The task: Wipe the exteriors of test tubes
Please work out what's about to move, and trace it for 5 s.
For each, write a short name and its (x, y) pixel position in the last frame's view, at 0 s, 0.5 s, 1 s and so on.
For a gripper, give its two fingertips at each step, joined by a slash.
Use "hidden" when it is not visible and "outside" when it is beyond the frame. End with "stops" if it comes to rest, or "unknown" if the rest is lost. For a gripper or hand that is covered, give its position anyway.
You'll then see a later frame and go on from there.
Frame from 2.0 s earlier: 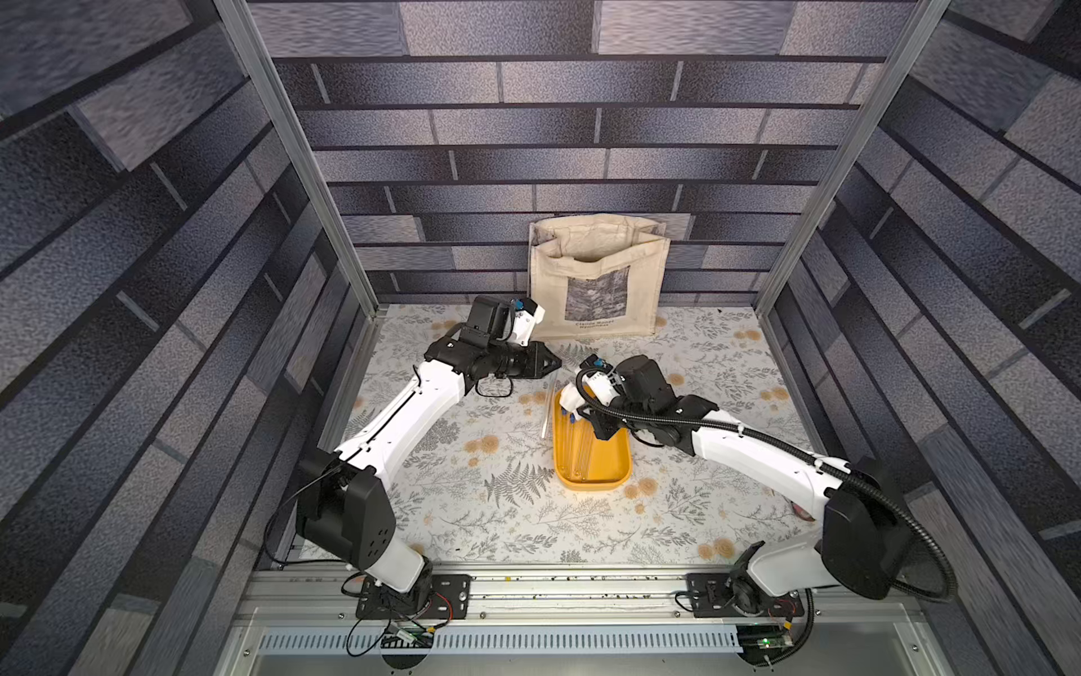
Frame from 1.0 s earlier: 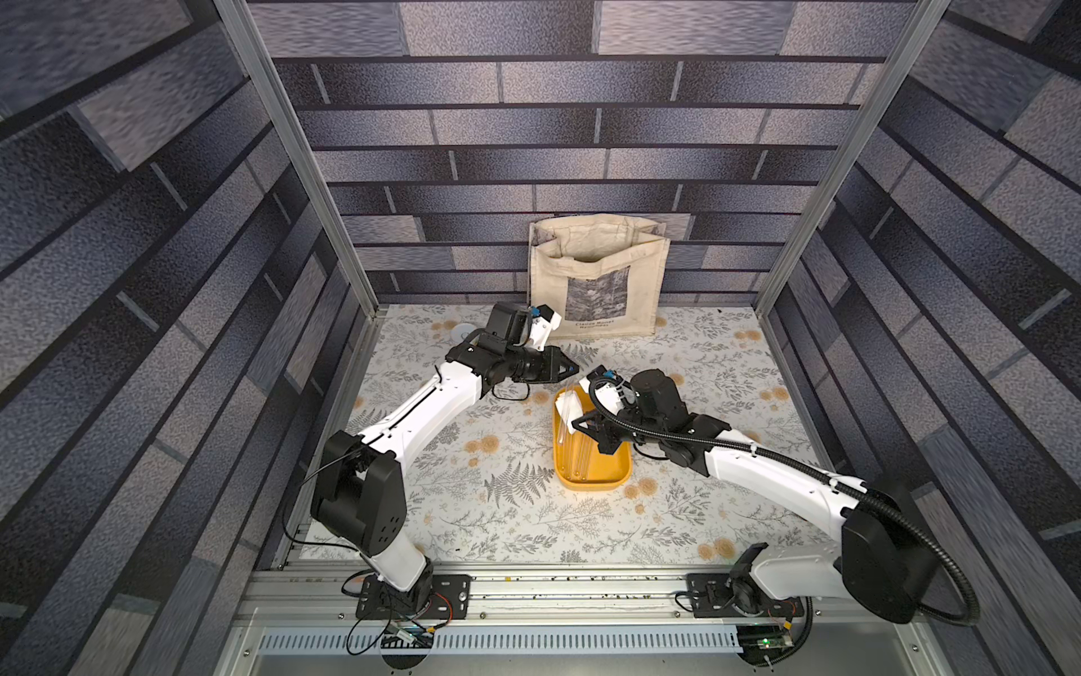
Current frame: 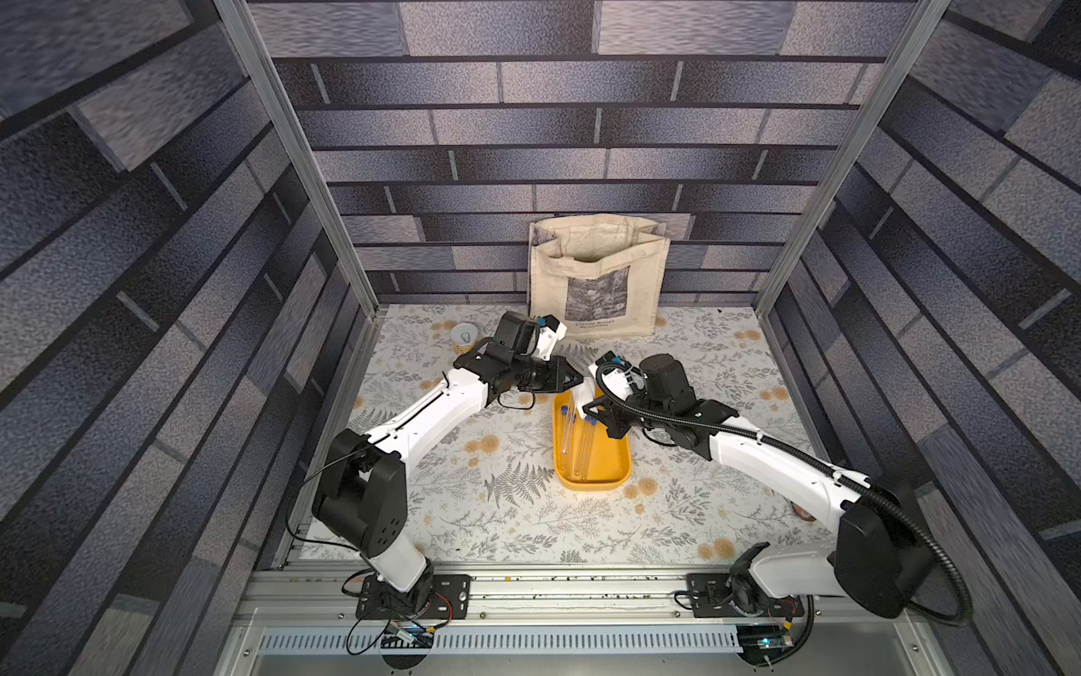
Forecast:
white wipe: (581, 397) (577, 415) (575, 430) (574, 442) (576, 424) (584, 411) (581, 435) (574, 454) (566, 450) (570, 421) (579, 407)
right gripper: (583, 411)/(584, 406) (578, 431)/(580, 426) (575, 447)/(577, 442) (573, 459)/(575, 454) (574, 440)/(576, 434) (580, 422)/(583, 417) (574, 445)/(578, 440) (576, 469)/(578, 464) (575, 465)/(578, 459) (577, 432)/(580, 427) (583, 417)/(586, 412)

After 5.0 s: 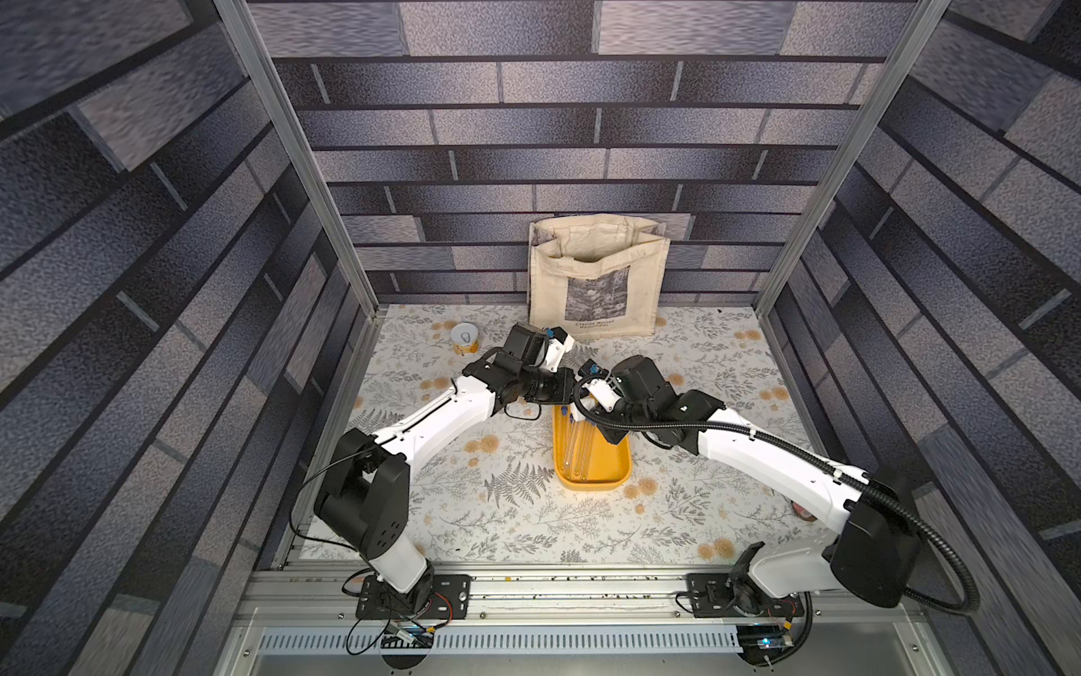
white wipe: (579, 407) (581, 435) (583, 456) (583, 418) (589, 412) (584, 451) (585, 445) (592, 420) (589, 437) (595, 447) (597, 420)
right gripper: (583, 417)/(586, 412) (584, 446)/(588, 441) (585, 464)/(588, 459) (586, 428)/(589, 423) (589, 422)/(593, 417) (586, 463)/(590, 458) (588, 456)/(592, 451) (593, 431)/(596, 426) (591, 449)/(594, 444) (601, 459)/(605, 454) (601, 431)/(605, 426)

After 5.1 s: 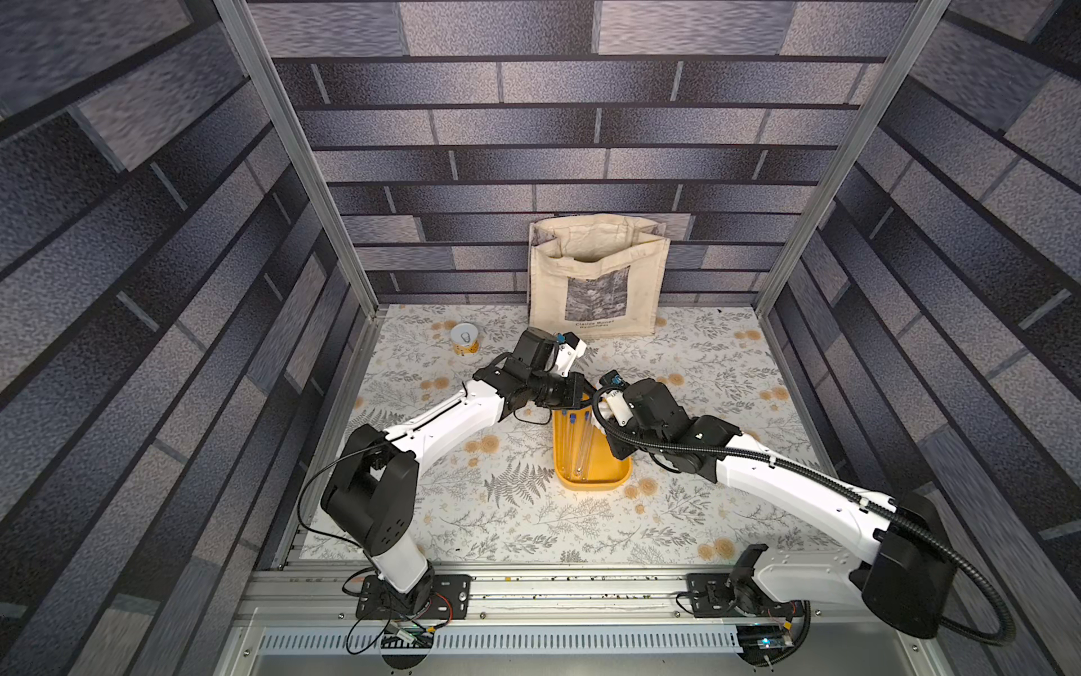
white wipe: (598, 414) (593, 429) (589, 443) (587, 454) (592, 432) (601, 410) (600, 424) (596, 439) (596, 421) (596, 408) (595, 418)
right gripper: (601, 426)/(605, 421) (596, 441)/(599, 435) (591, 455)/(594, 450) (587, 466)/(590, 461) (594, 443)/(597, 438) (603, 422)/(606, 417) (603, 439)/(605, 434) (596, 453)/(597, 448) (593, 434)/(595, 429) (591, 420)/(593, 415) (590, 431)/(592, 426)

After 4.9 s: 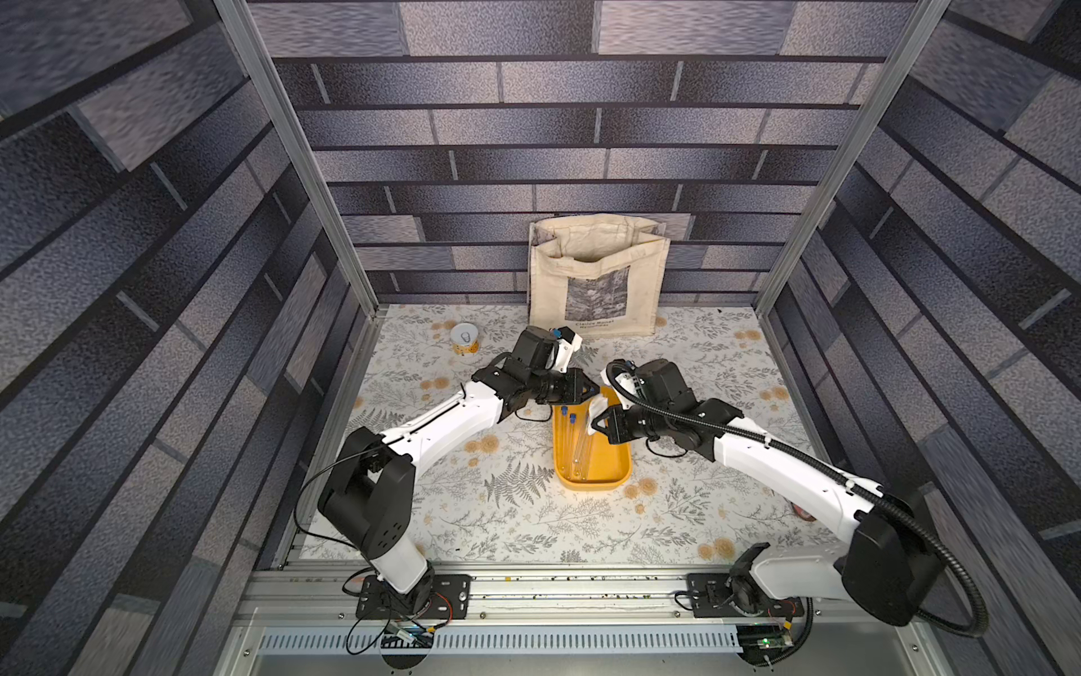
white wipe: (596, 412) (588, 439) (598, 450) hidden hidden hidden hidden hidden hidden hidden hidden
clear test tube with blue cap: (593, 416) (593, 416) (595, 417) (603, 429) (610, 436) (615, 441) stops
left gripper: (600, 392)/(600, 387) (601, 392)/(601, 387) (601, 394)/(601, 389) (603, 406)/(605, 401) (610, 414)/(613, 409) (612, 418)/(623, 409) (594, 401)/(605, 387) (558, 409)/(567, 392) (568, 415)/(578, 399) (586, 445)/(603, 428) (605, 473)/(626, 457)
right gripper: (591, 426)/(593, 421) (586, 451)/(588, 446) (605, 463)/(608, 458) (662, 453)/(665, 448) (669, 460)/(673, 455) (668, 463)/(669, 454) (657, 466)/(655, 442) (650, 466)/(648, 437) (652, 465)/(649, 434) (655, 458)/(651, 426) (656, 452)/(651, 420)

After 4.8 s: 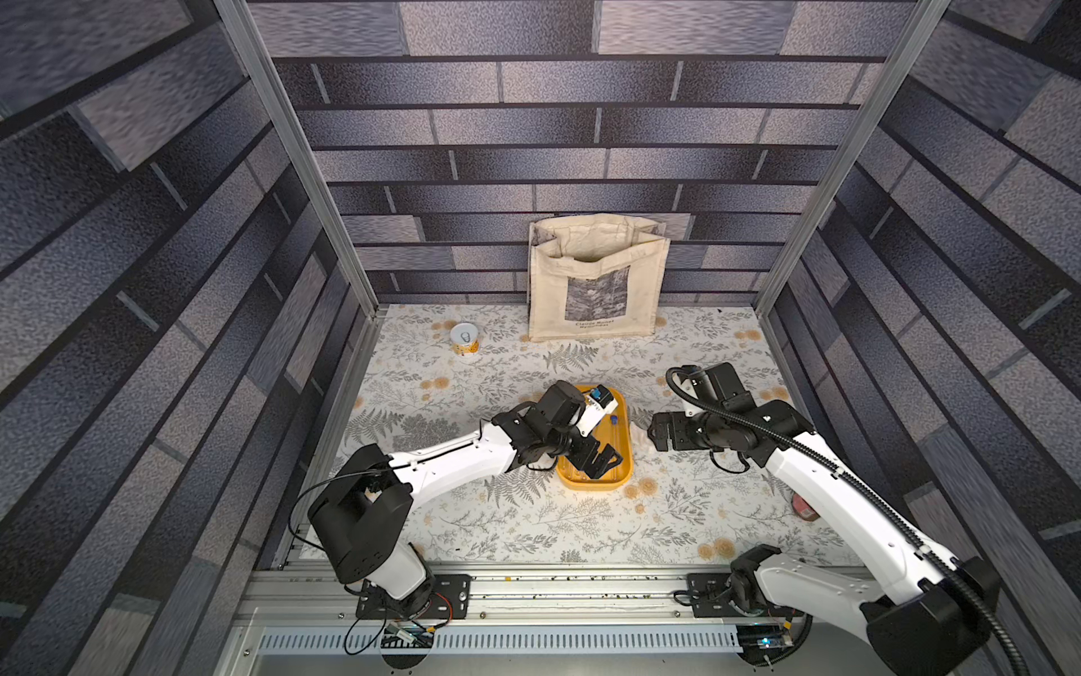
white wipe: hidden hidden (649, 434) (649, 434) (619, 424) (539, 406) hidden (488, 461) stops
left gripper: (598, 478)/(622, 460) (616, 466)/(632, 452) (635, 454)/(643, 444) (644, 449)/(648, 442) (610, 430)/(613, 425) (525, 414)/(529, 409) (486, 463)/(490, 458) (462, 439)/(473, 430) (426, 412)/(439, 402) (435, 418)/(449, 410) (443, 422)/(456, 416)
right gripper: (655, 450)/(650, 417) (657, 455)/(651, 424) (660, 461)/(652, 430) (663, 462)/(654, 432) (665, 456)/(657, 426) (660, 450)/(652, 419) (654, 453)/(644, 424) (659, 443)/(652, 415) (667, 433)/(662, 401) (671, 435)/(669, 407) (676, 435)/(676, 410)

